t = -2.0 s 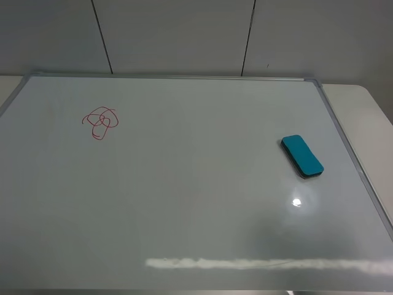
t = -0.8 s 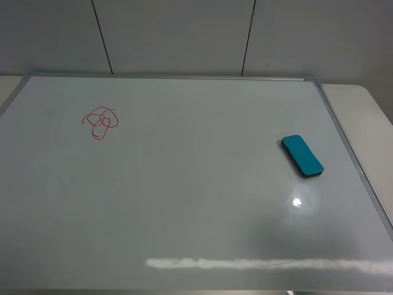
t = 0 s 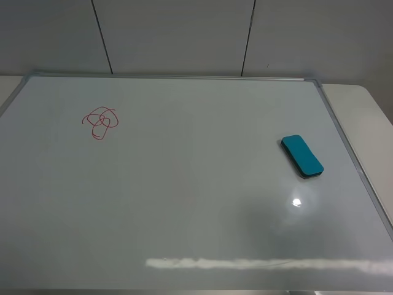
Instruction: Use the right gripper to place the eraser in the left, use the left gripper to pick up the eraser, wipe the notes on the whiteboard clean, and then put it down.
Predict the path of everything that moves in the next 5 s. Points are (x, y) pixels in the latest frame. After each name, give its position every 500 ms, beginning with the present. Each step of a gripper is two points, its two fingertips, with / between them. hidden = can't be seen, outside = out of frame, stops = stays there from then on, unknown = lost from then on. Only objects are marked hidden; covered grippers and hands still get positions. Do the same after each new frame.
teal whiteboard eraser: (302, 156) (302, 156) (302, 156) (302, 156) (302, 156) (302, 156) (261, 161) (198, 169) (134, 176) (92, 181) (77, 183)
right black gripper: outside outside (336, 146)/(369, 140) (319, 141)/(349, 142) (299, 134)/(324, 144) (291, 149)/(315, 157) (248, 161)/(272, 166) (185, 169)/(209, 173) (121, 175)/(147, 180) (79, 178)/(104, 184) (64, 178)/(87, 184)

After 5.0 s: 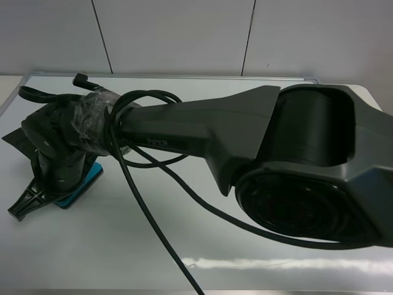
right black gripper: (64, 178)/(87, 184) (45, 145)/(83, 141) (25, 75)/(77, 61) (118, 37)/(135, 29) outside outside outside outside outside outside outside

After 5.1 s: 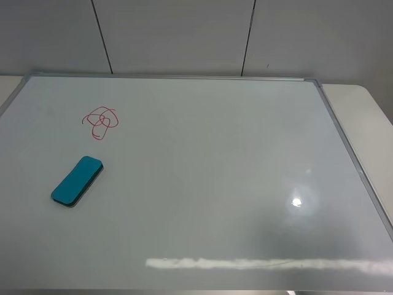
left black gripper: outside outside outside outside (16, 163)/(55, 166) (44, 172)/(86, 186) (55, 171)/(94, 184) (57, 172)/(97, 185) (59, 172)/(99, 186) (61, 173)/(101, 187) (63, 174)/(99, 186)

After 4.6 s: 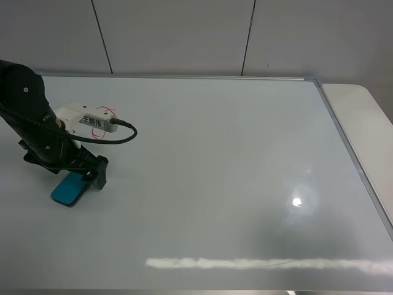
teal whiteboard eraser: (77, 181) (77, 181) (78, 183) (71, 166) (53, 140) (55, 126) (73, 124) (119, 128) (113, 120) (101, 111) (100, 118)
left black gripper: (61, 173)/(101, 187) (63, 174)/(99, 186) (69, 178)/(88, 183) (59, 163)/(82, 165) (41, 138)/(64, 137) (44, 124)/(65, 122) (63, 121)/(83, 121) (110, 124)/(129, 129) (105, 116)/(123, 119) (93, 108)/(110, 109) (91, 115)/(110, 117)

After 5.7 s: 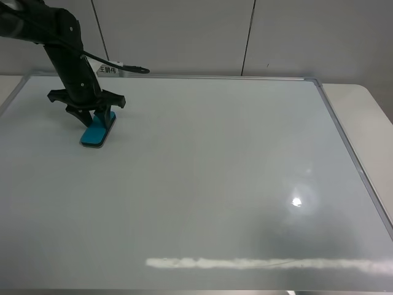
teal whiteboard eraser: (98, 129) (103, 142) (107, 154) (110, 164) (108, 171) stops
left black gripper: (89, 126)/(109, 127) (92, 139)/(113, 140) (95, 152)/(117, 152) (98, 161)/(123, 161) (95, 160)/(132, 162) (71, 135)/(121, 140) (7, 91)/(66, 92) outside outside outside outside

